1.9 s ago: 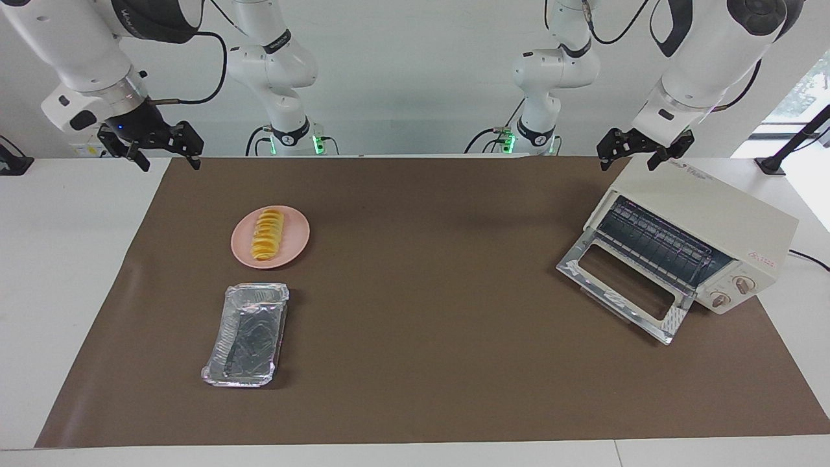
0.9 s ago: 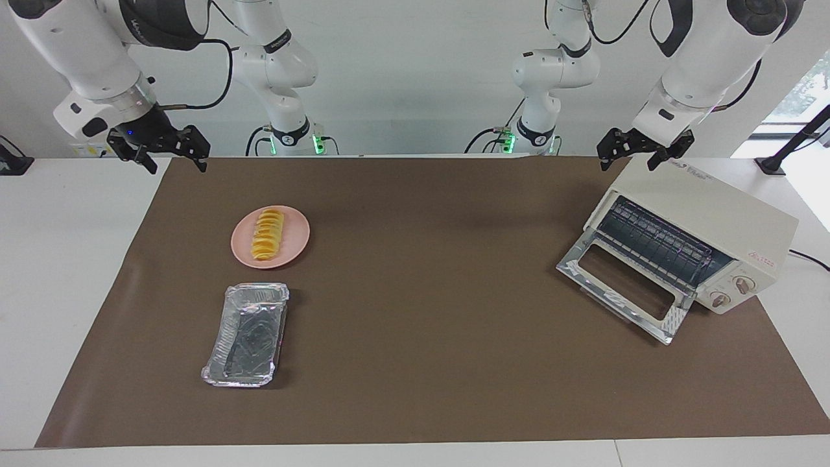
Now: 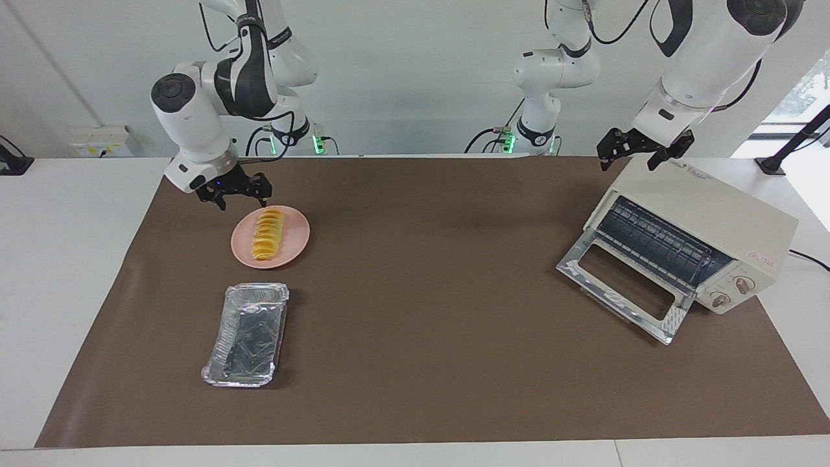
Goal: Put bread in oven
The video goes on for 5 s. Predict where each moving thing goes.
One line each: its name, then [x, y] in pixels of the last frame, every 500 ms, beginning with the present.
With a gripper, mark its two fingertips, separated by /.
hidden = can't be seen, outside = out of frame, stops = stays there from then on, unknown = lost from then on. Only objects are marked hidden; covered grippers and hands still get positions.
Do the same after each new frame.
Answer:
yellow ridged bread loaf: [267, 233] [267, 233] [267, 233] [267, 233] [267, 233] [257, 233] [241, 247] [235, 288] [239, 318] [243, 332] [249, 338]
robot's right gripper: [225, 207]/[262, 205] [249, 230]/[284, 227] [252, 242]/[286, 238] [255, 244]/[279, 241] [265, 244]/[269, 244] [253, 237]/[257, 237] [236, 255]/[240, 255] [228, 299]/[232, 299] [233, 335]/[237, 334] [236, 343]/[241, 343] [237, 345]/[249, 344]

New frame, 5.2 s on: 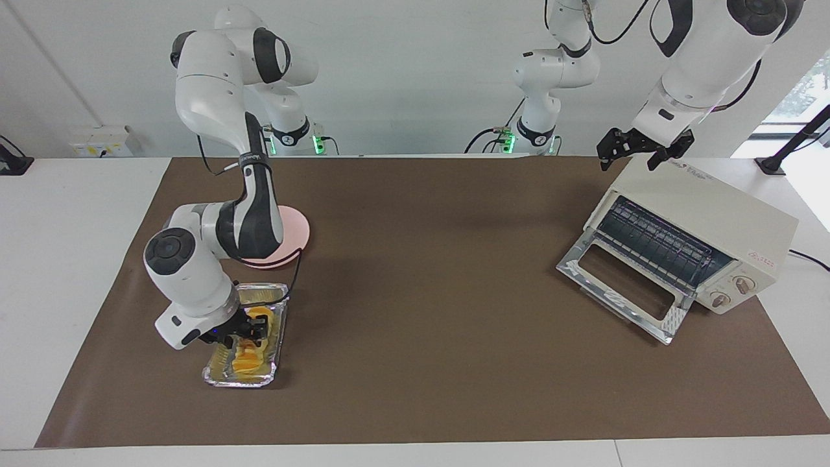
yellow ridged bread loaf: [252, 340] [252, 340] [252, 340] [251, 340] [251, 334] [290, 310] [369, 285] [414, 280] [434, 282] stops
aluminium foil tray: [246, 335] [246, 335] [246, 335] [246, 334] [247, 327] [290, 303] [372, 278] [419, 273] [439, 275] stops
robot's right gripper: [230, 345]/[256, 343] [197, 336]/[240, 333] [191, 344]/[232, 341] [210, 343]/[225, 342] [220, 340]/[220, 339] [242, 312]/[243, 311] [344, 286]/[345, 286] [406, 281]/[407, 281] [409, 283]/[411, 283] [388, 280]/[417, 281] [296, 270]/[335, 278]

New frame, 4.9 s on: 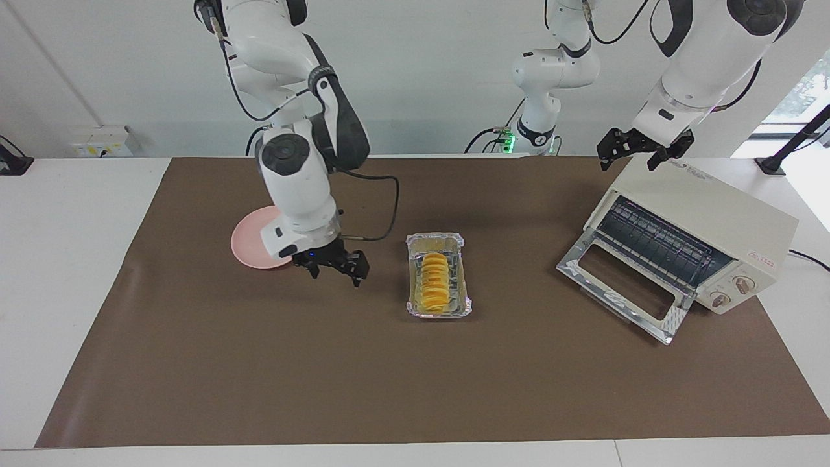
yellow ridged bread loaf: [434, 282] [434, 282] [434, 282] [434, 282] [434, 282] [434, 282] [433, 282] [440, 282] [483, 279] [597, 294] [635, 283]
aluminium foil tray: [437, 275] [437, 275] [437, 275] [437, 275] [437, 275] [437, 275] [437, 275] [447, 275] [493, 271] [601, 286] [638, 276]
robot's left gripper: [607, 167]/[650, 166] [594, 166]/[638, 167] [547, 166]/[592, 168] [461, 192]/[503, 194] [398, 249]/[436, 248] [388, 261]/[421, 258] [399, 268]/[422, 265] [415, 270]/[416, 270] [450, 266]/[450, 266] [560, 289]/[561, 289] [600, 282]/[601, 282]
robot's right gripper: [319, 276]/[357, 284] [221, 241]/[264, 242] [147, 181]/[195, 178] [141, 147]/[188, 144] [139, 147]/[187, 145] [131, 148]/[180, 147] stops

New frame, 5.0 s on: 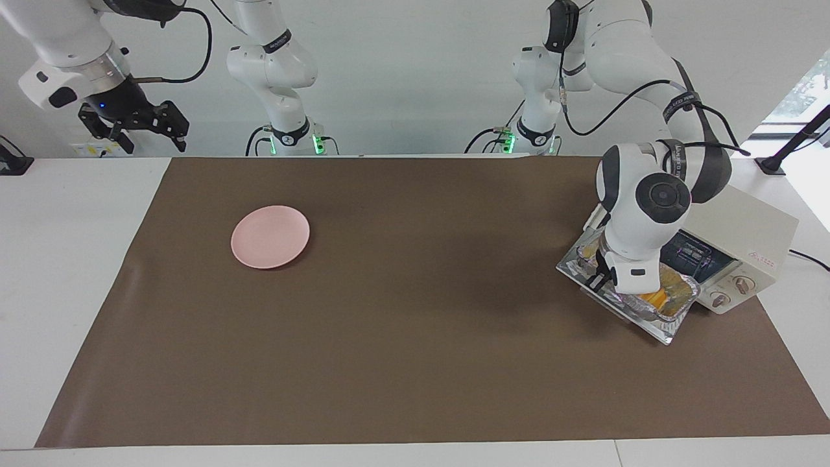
yellow ridged bread loaf: [637, 283] [661, 269] [665, 265] [663, 264] [659, 262] [657, 257] stops
aluminium foil tray: [639, 275] [662, 259] [670, 256] [666, 254] [663, 253] [661, 250] stops
robot's left gripper: [601, 281]/[601, 281] [624, 265]/[625, 264] [631, 258]/[632, 257] [630, 259]/[630, 258] [627, 261]/[628, 260] [625, 256]/[626, 255] [625, 255]/[626, 254] [628, 255]/[628, 254] [633, 269]/[649, 248] [593, 279]/[623, 256] [524, 265]/[561, 249]

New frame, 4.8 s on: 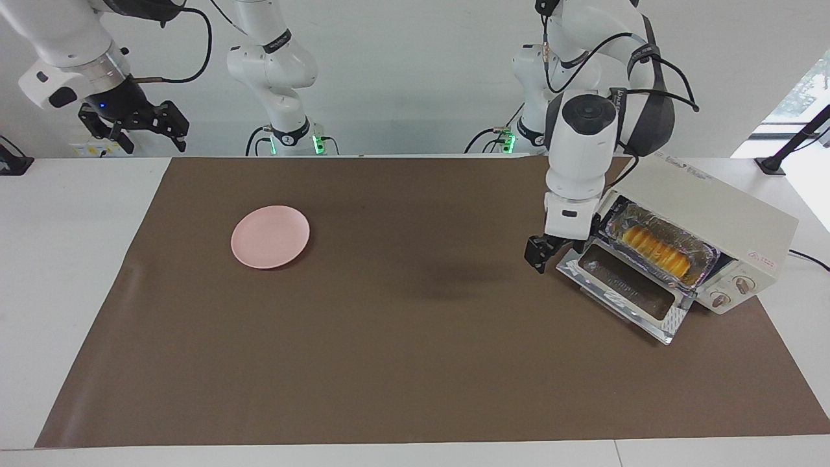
robot's left gripper: [541, 270]/[576, 252] [509, 260]/[546, 245] [491, 248]/[531, 240] [547, 190]/[593, 190] [569, 173]/[616, 174] [612, 159]/[660, 161] [615, 146]/[662, 148] [601, 139]/[648, 143] [599, 151]/[644, 155] stops

